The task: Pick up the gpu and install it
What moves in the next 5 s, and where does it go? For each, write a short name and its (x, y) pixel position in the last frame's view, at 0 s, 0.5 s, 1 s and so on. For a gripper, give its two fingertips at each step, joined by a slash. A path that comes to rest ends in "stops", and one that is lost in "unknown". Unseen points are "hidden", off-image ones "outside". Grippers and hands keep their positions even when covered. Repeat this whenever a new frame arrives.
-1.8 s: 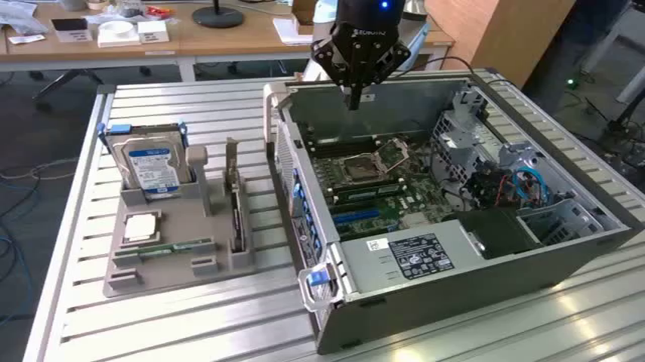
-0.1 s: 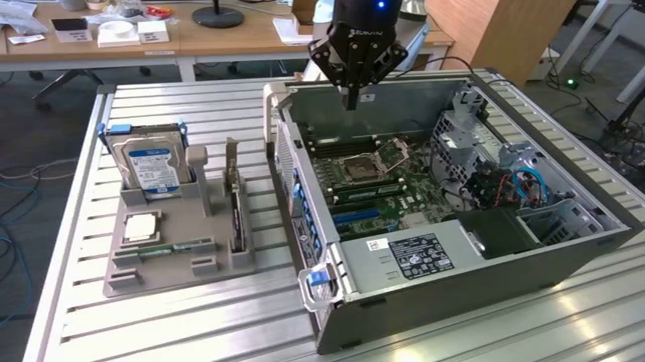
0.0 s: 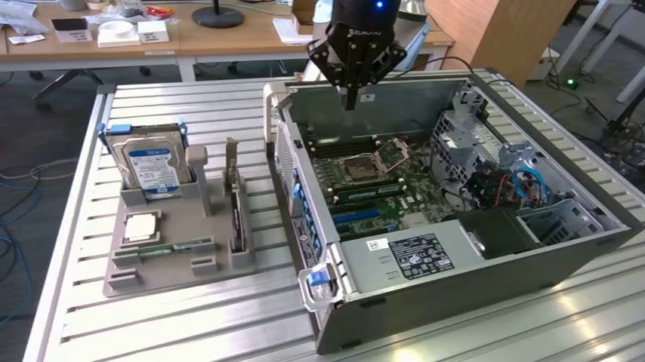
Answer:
gripper: (346, 107)/(345, 107) (339, 108)/(339, 108) (333, 108)/(333, 109) (325, 109)/(325, 109) (317, 109)/(316, 109) (307, 110)/(307, 110) (297, 111)/(296, 111) (286, 111)/(286, 111) (274, 112)/(274, 112) (262, 112)/(261, 112) (250, 113)/(249, 113)

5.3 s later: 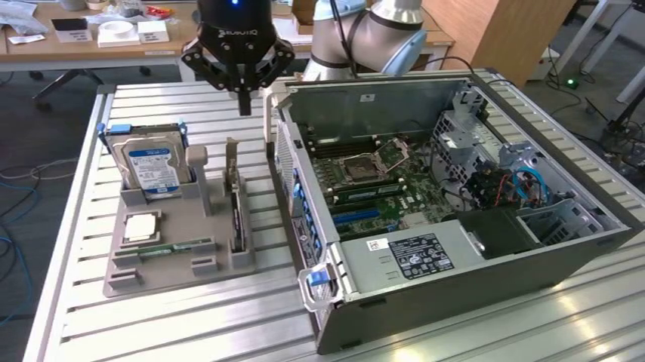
gripper: (243, 113)/(243, 113) (234, 114)/(233, 114) (225, 115)/(225, 115) (220, 115)/(219, 115) (219, 115)/(219, 115) (219, 115)/(219, 115) (218, 118)/(218, 118) (218, 122)/(217, 122) (217, 125)/(217, 125) (217, 129)/(217, 129) (217, 133)/(216, 133)

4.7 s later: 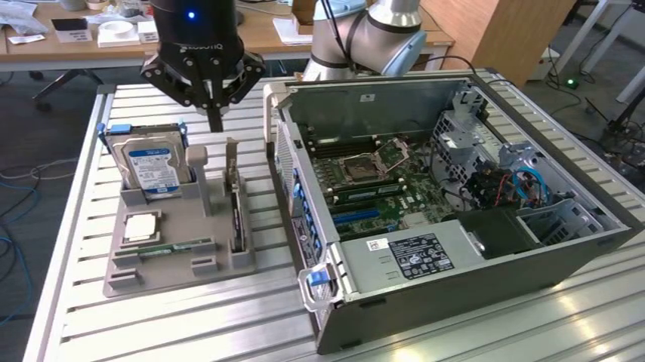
gripper: (217, 130)/(217, 130) (216, 134)/(216, 135) (216, 138)/(215, 139) (215, 139)/(215, 139) (216, 140)/(215, 140) (216, 140)/(215, 140) (216, 140)/(215, 140) (218, 140)/(213, 140) (226, 139)/(205, 140) stops

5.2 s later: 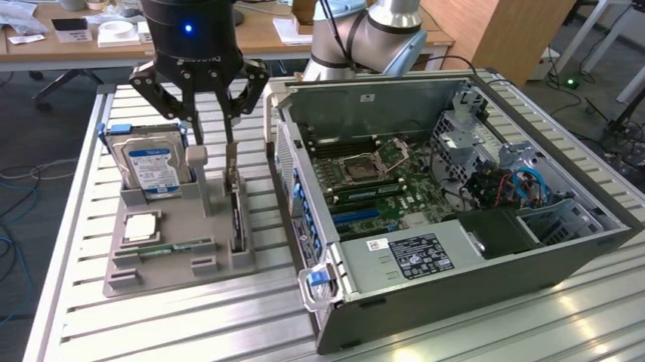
gripper: (229, 141)/(202, 143) (229, 146)/(203, 148) (230, 151)/(204, 153) (231, 155)/(205, 157) (231, 159)/(206, 161) (232, 164)/(207, 166) (232, 168)/(208, 170) (233, 172)/(209, 175) (233, 177)/(209, 179) (234, 181)/(210, 183) (234, 184)/(211, 186)

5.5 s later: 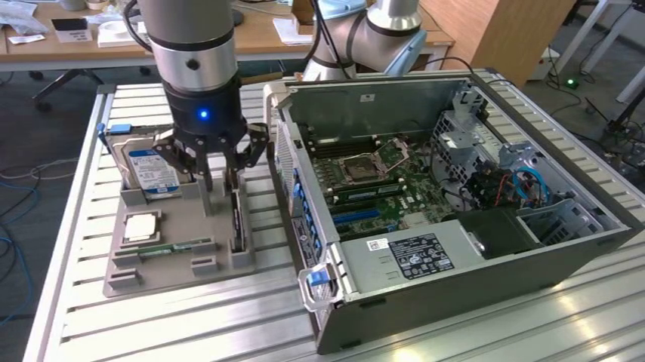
gripper: (235, 185)/(211, 188) (239, 186)/(216, 188) (241, 186)/(218, 188) (241, 186)/(218, 188) (241, 188)/(219, 190) (242, 192)/(219, 194) (242, 195)/(220, 197) (242, 197)/(221, 200) (243, 200)/(221, 202) stops

